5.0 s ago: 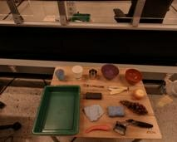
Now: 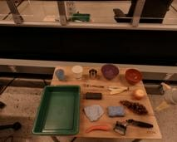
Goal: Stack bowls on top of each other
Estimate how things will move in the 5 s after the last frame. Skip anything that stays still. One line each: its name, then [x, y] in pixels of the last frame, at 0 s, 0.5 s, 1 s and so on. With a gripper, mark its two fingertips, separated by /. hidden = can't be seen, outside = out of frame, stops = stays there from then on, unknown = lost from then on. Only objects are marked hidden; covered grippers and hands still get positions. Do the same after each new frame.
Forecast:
robot's right gripper: [155, 106]/[161, 84] [154, 106]/[159, 84] [153, 106]/[158, 84] [152, 106]/[156, 84] [154, 100]/[155, 77] [151, 93]/[146, 70] [143, 88]/[136, 67] [141, 85]/[134, 64] [140, 84]/[136, 64] [139, 85]/[135, 66] [134, 84]/[131, 70]

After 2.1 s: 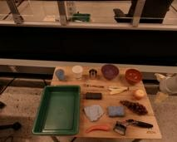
red bowl: [134, 77] [134, 77] [134, 77] [134, 77] [134, 77] [134, 77] [133, 76] [131, 74] [130, 72] [128, 71] [126, 70]
robot's right gripper: [155, 99]/[154, 75] [150, 93]/[144, 70] [142, 87]/[135, 67] [141, 85]/[135, 64] [140, 84]/[136, 64] [137, 86]/[133, 66] [134, 84]/[131, 71] [132, 81]/[131, 78] [135, 79]/[135, 78] [136, 76]/[136, 75] [134, 75]/[134, 73]

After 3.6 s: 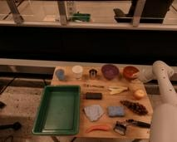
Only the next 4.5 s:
red bowl: [131, 73] [129, 72] [127, 71] [125, 70] [123, 69] [121, 67] [119, 66] [117, 65] [115, 64] [115, 63]
robot's right gripper: [132, 80]/[131, 78] [136, 78]/[136, 77] [136, 76]/[136, 75] [134, 75]/[134, 73] [126, 76]/[125, 71] [119, 73]/[119, 72] [119, 73]/[119, 72] [117, 72]/[117, 71] [115, 73]/[115, 71] [116, 75]/[114, 65]

